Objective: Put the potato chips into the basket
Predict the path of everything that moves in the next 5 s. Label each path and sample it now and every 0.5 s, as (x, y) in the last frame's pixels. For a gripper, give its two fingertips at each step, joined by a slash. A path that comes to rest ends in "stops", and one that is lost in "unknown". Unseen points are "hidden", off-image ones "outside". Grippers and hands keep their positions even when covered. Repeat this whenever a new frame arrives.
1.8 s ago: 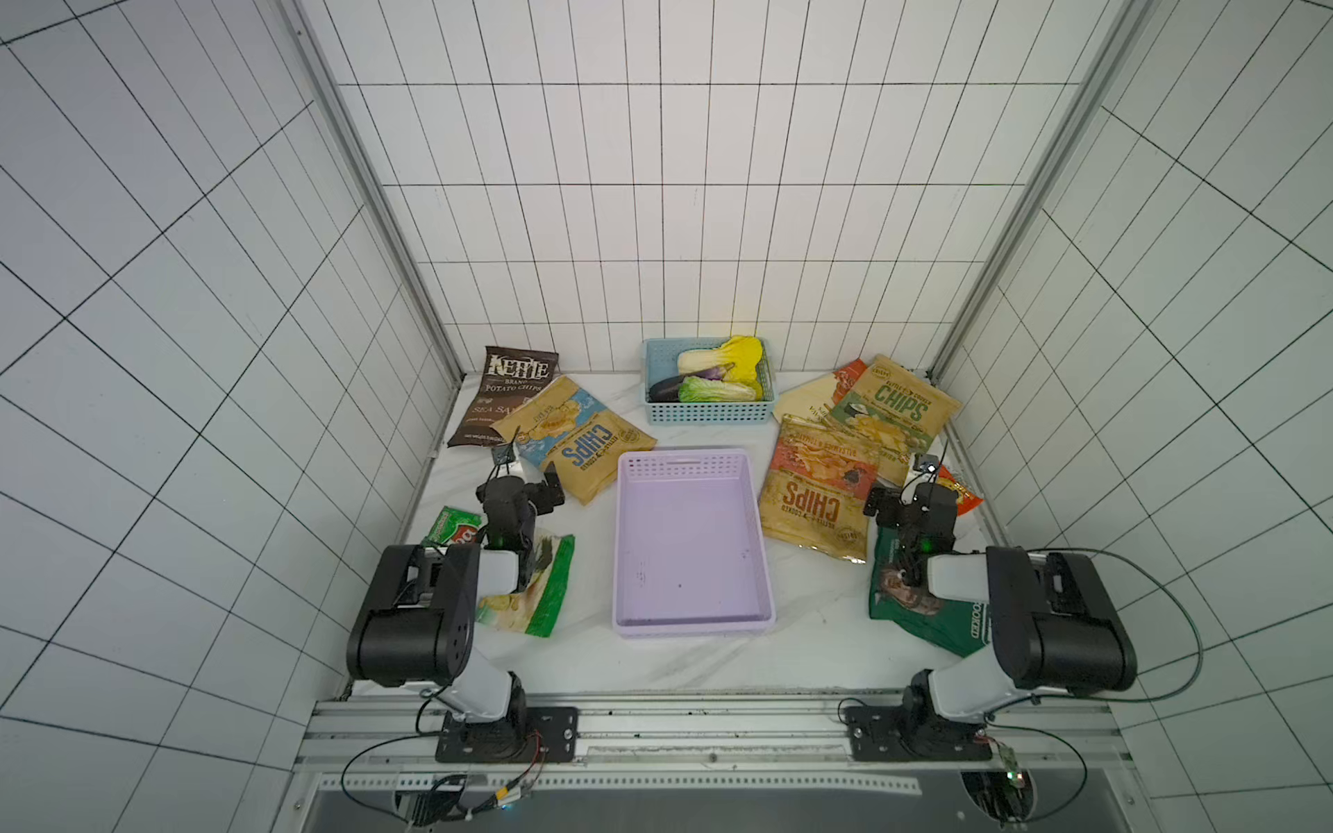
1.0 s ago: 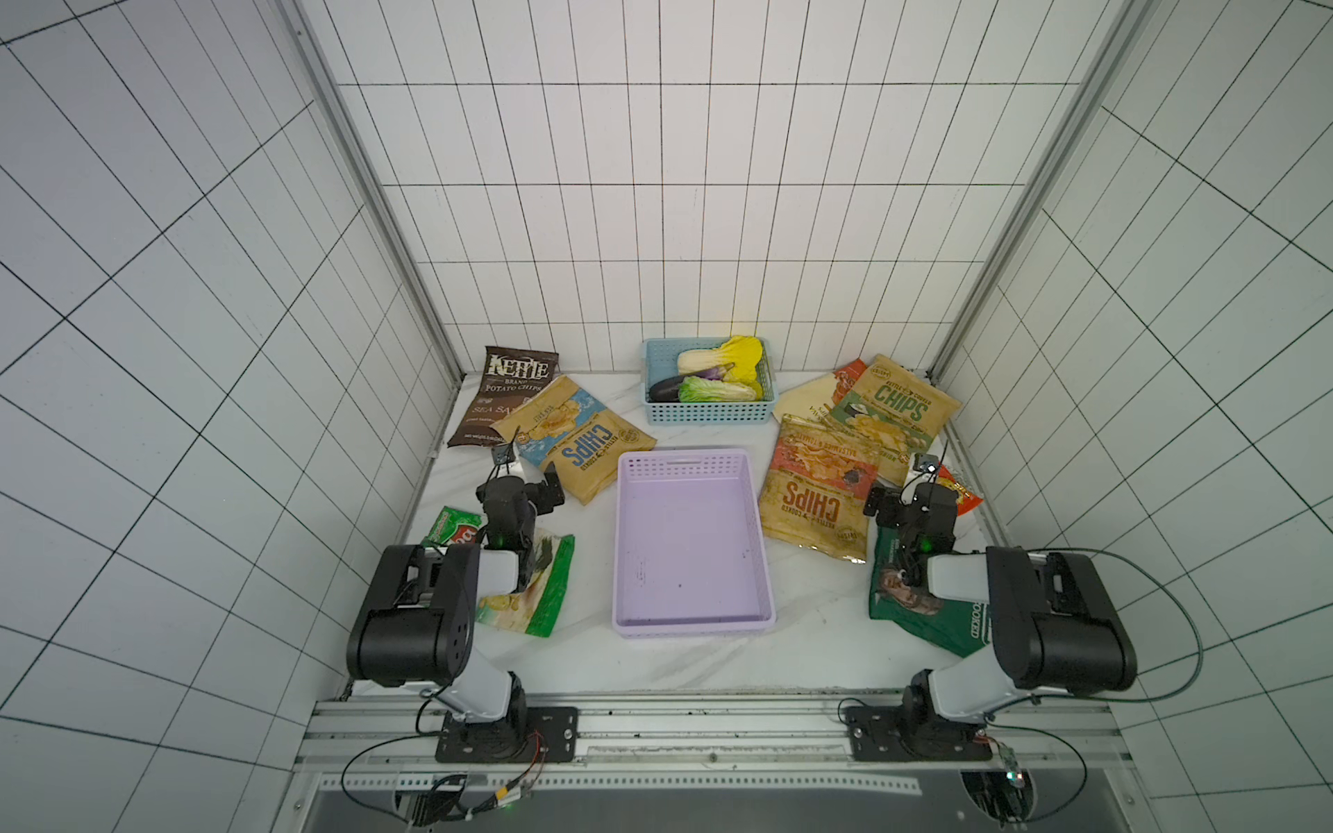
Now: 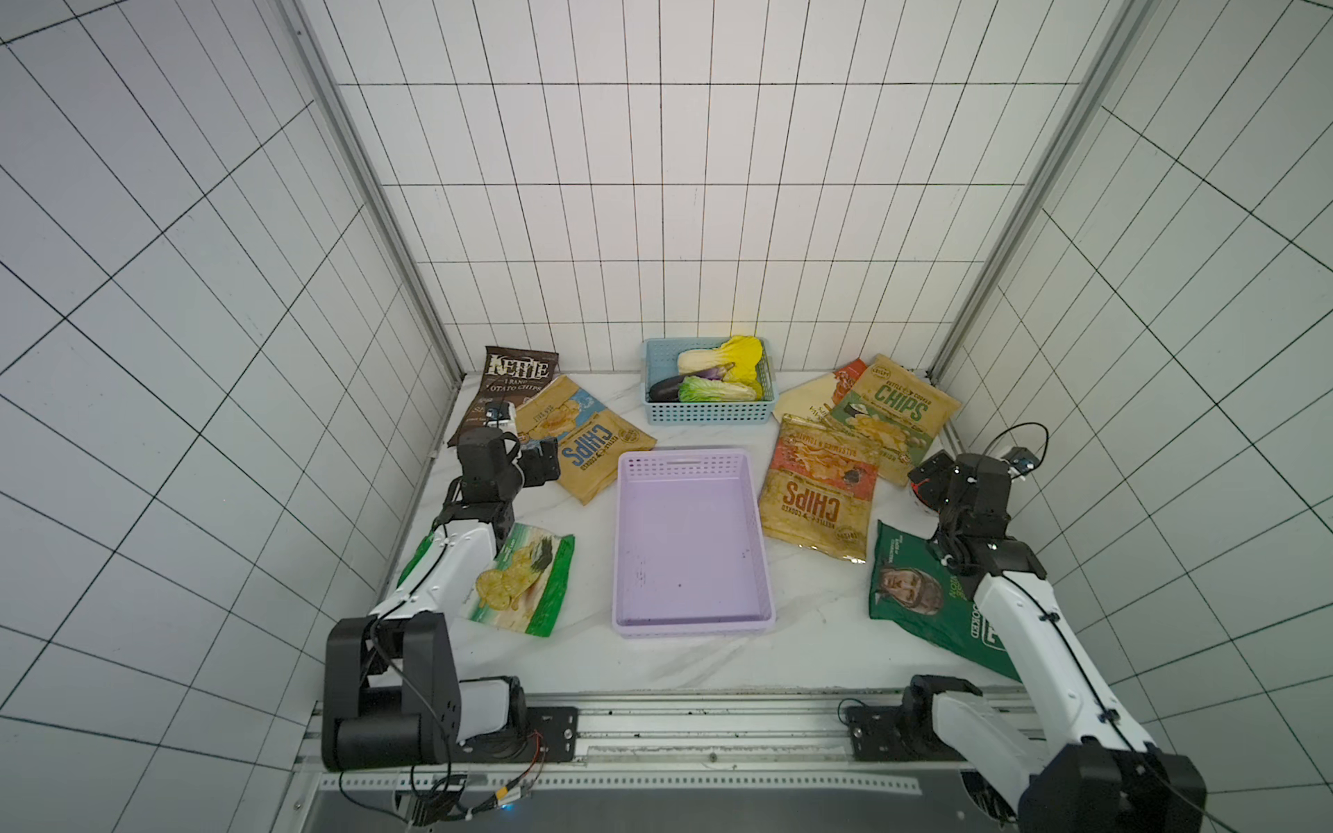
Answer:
dark green REAL chips bag: (948, 596) (948, 596) (948, 596) (948, 596) (948, 596) (945, 584) (946, 574) (941, 568) (901, 537) (797, 471) (699, 487)
robot's left gripper: (502, 449)/(552, 443) (541, 481)/(585, 480) stops
robot's right gripper: (933, 457)/(975, 499) (919, 564)/(925, 601) (906, 607)/(913, 647) (924, 618)/(926, 655) (921, 605)/(920, 638) (915, 606)/(915, 613) (930, 592)/(930, 593) (936, 563)/(937, 564) (903, 528)/(904, 529) (795, 450)/(796, 450) (683, 485)/(684, 485)

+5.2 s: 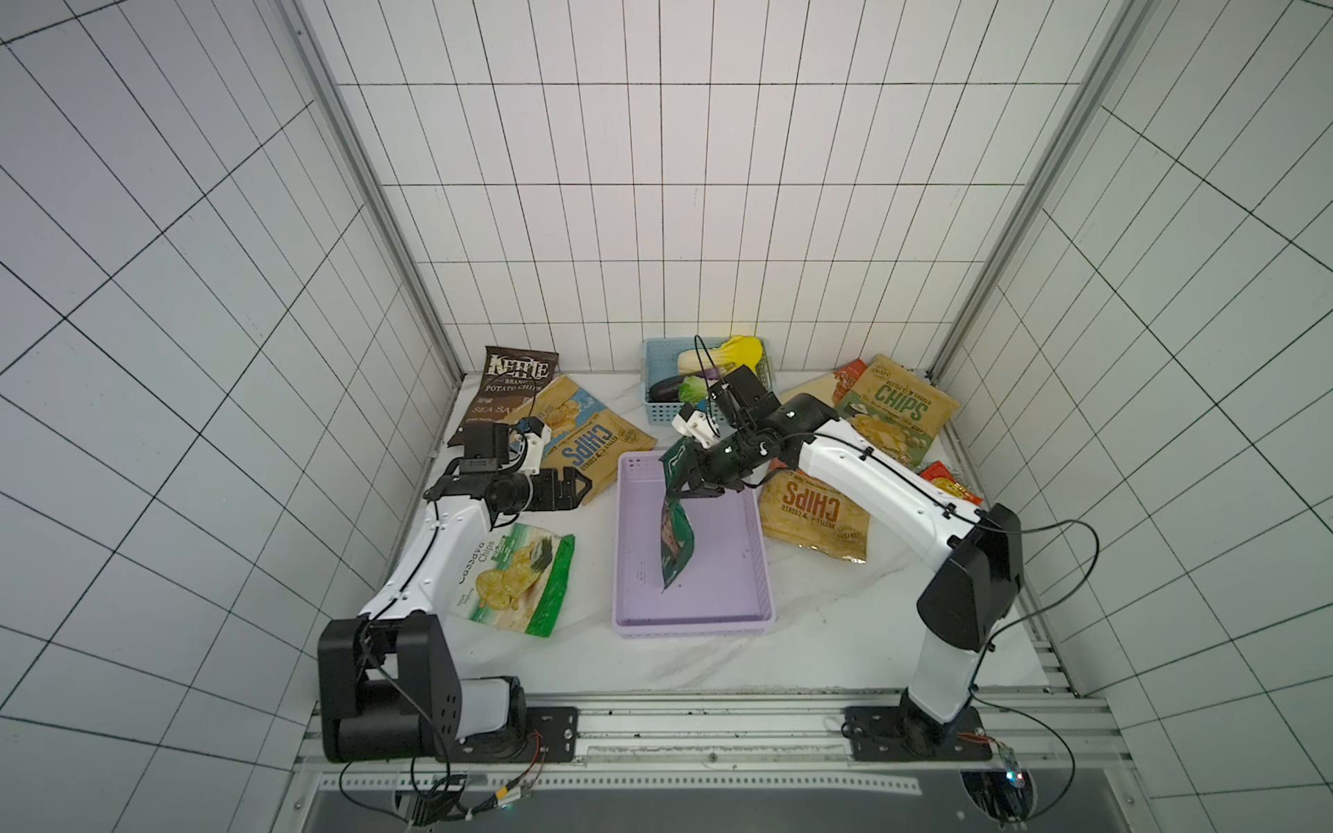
dark green REAL chips bag: (679, 510) (644, 535) (657, 556) (677, 557) stops
robot's right gripper: (668, 495)/(669, 495) (634, 525)/(634, 525) (645, 558)/(646, 558) (699, 522)/(724, 522) (683, 552)/(708, 547) (659, 564)/(683, 562) (663, 560)/(690, 558) (787, 471)/(807, 482) (848, 520)/(864, 541) (852, 525)/(867, 545) (842, 507)/(852, 523)

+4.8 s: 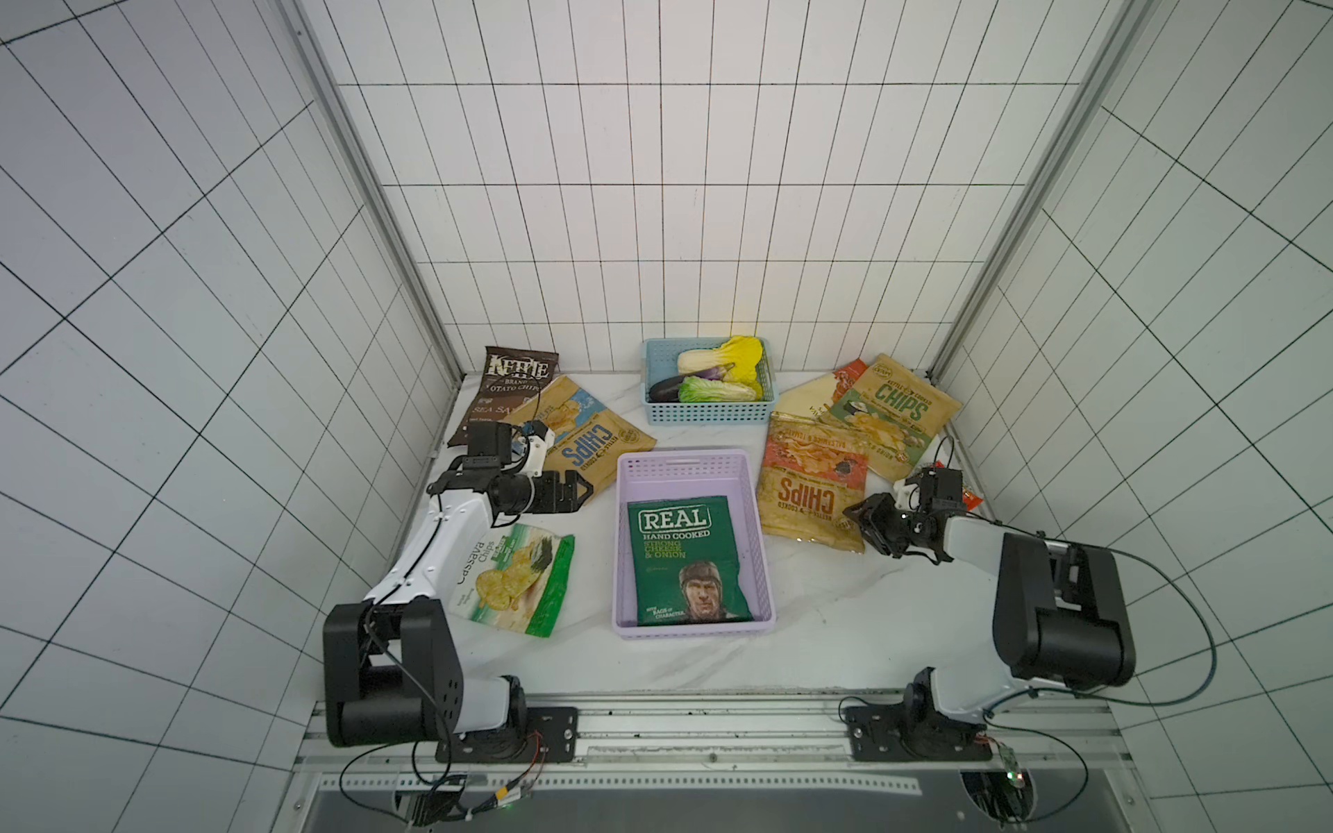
tan and red chips bag: (814, 481) (812, 479) (812, 479) (840, 469) (856, 473) (818, 456) (726, 484) (683, 499) (653, 508) (657, 524) (677, 532)
robot's right gripper: (845, 511)/(858, 529) (841, 505)/(850, 521) (843, 513)/(847, 519) (863, 486)/(864, 487) (869, 451)/(870, 452) (828, 438)/(829, 438) (715, 461)/(716, 461) (655, 467)/(657, 467) (627, 475)/(628, 475) (645, 532)/(646, 531) (679, 542)/(694, 535)

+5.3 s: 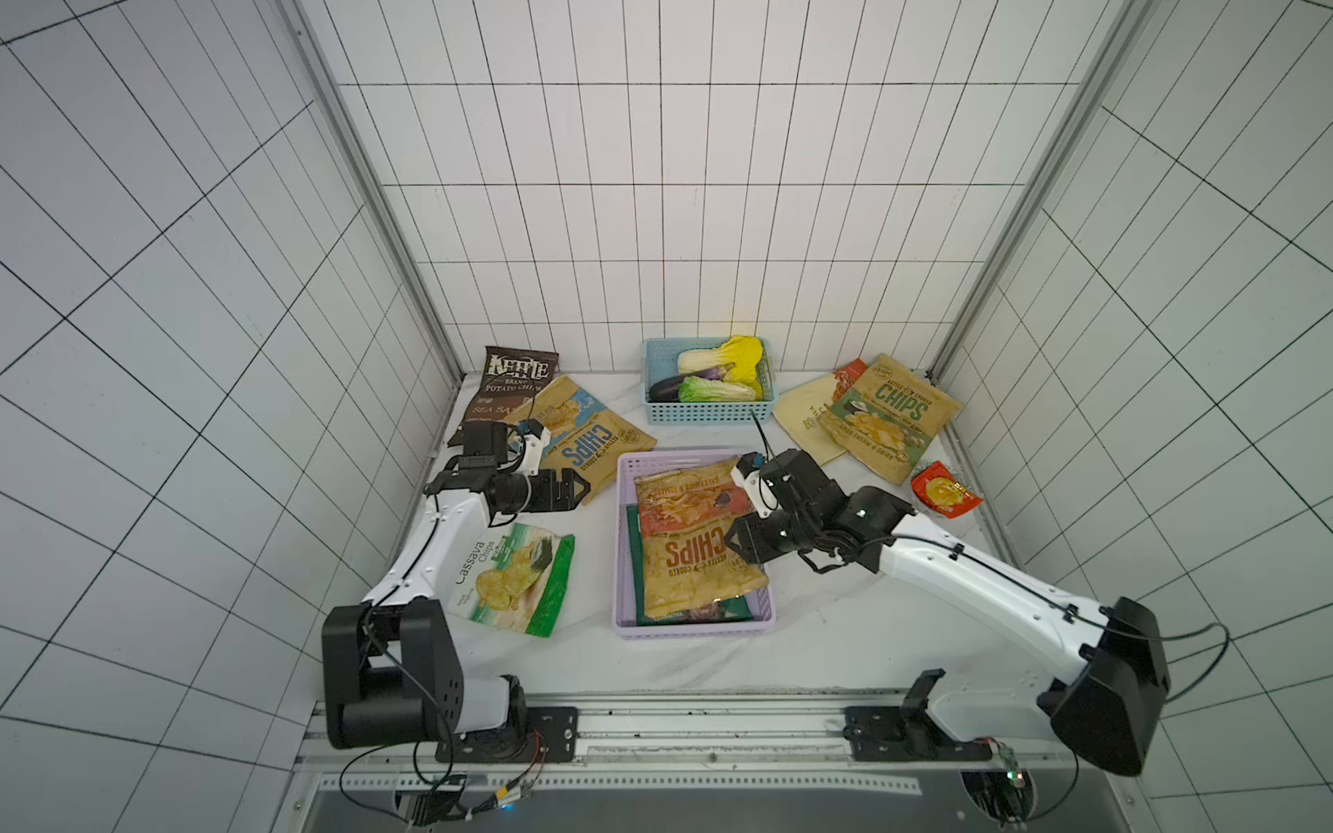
robot's right gripper: (727, 541)/(748, 533) (720, 552)/(738, 546) (710, 585)/(729, 577) (685, 582)/(704, 572) (684, 592)/(708, 575) (650, 613)/(674, 590) (666, 601)/(666, 600) (650, 601)/(651, 600) (644, 601)/(658, 589) (707, 524)/(723, 520) (815, 450)/(833, 462)

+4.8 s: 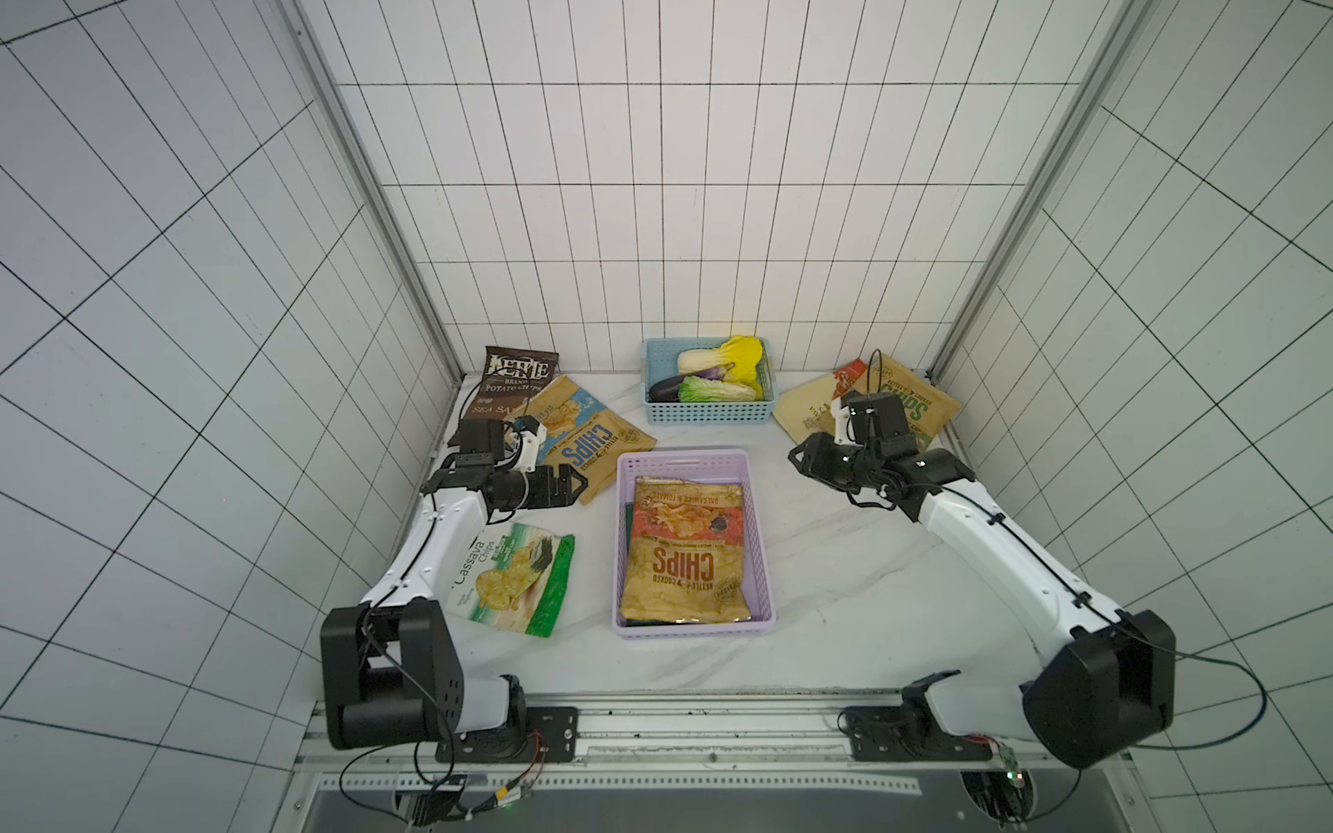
tan and green chips bag: (887, 416) (887, 416) (887, 416) (887, 416) (888, 416) (891, 415) (902, 403) (892, 386) (831, 398) (763, 411) (700, 430)
robot's left gripper: (540, 489)/(583, 485) (541, 489)/(583, 485) (540, 489)/(583, 485) (540, 489)/(583, 485) (540, 489)/(583, 485) (540, 489)/(583, 485) (539, 489)/(582, 484) (540, 489)/(582, 484) (540, 488)/(583, 484) (540, 487)/(583, 483) (561, 422)/(604, 434)
robot's right gripper: (789, 455)/(806, 463) (818, 439)/(843, 447) (820, 438)/(844, 436) (835, 433)/(854, 431) (834, 435)/(854, 432) (842, 432)/(843, 432) (871, 378)/(872, 378) (910, 335)/(912, 335) (894, 305)/(895, 305) (763, 356)/(764, 357) (699, 380)/(700, 380)

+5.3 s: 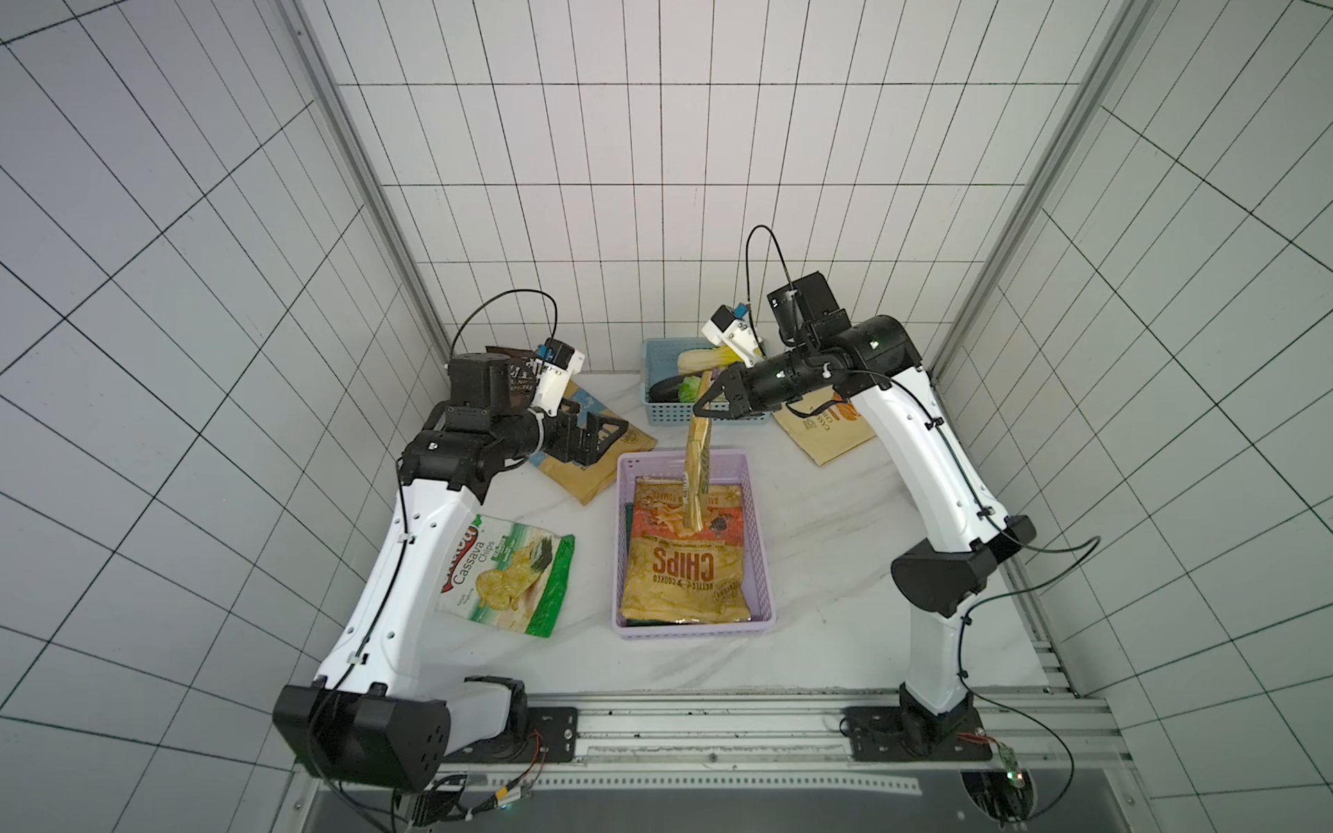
tan and green chips bag: (698, 448) (693, 446) (691, 428) (692, 439) (698, 472) (694, 521) (681, 561) (681, 551) stops
robot's left gripper: (580, 408)/(622, 426) (621, 420)/(661, 447) (624, 436)/(661, 461) (624, 438)/(625, 439) (634, 459)/(635, 460) (642, 496)/(642, 497) (636, 509)/(637, 510) (646, 495)/(647, 496) (636, 459)/(644, 464) (571, 416)/(621, 429) (547, 444)/(595, 449)
robot's right gripper: (696, 410)/(697, 410) (694, 405)/(695, 405) (690, 374)/(691, 374) (695, 382)/(696, 383) (707, 424)/(709, 425) (716, 479)/(716, 479) (710, 521)/(710, 521) (713, 516)/(714, 516) (712, 464)/(730, 476) (697, 464)/(719, 470) (637, 558)/(647, 557)

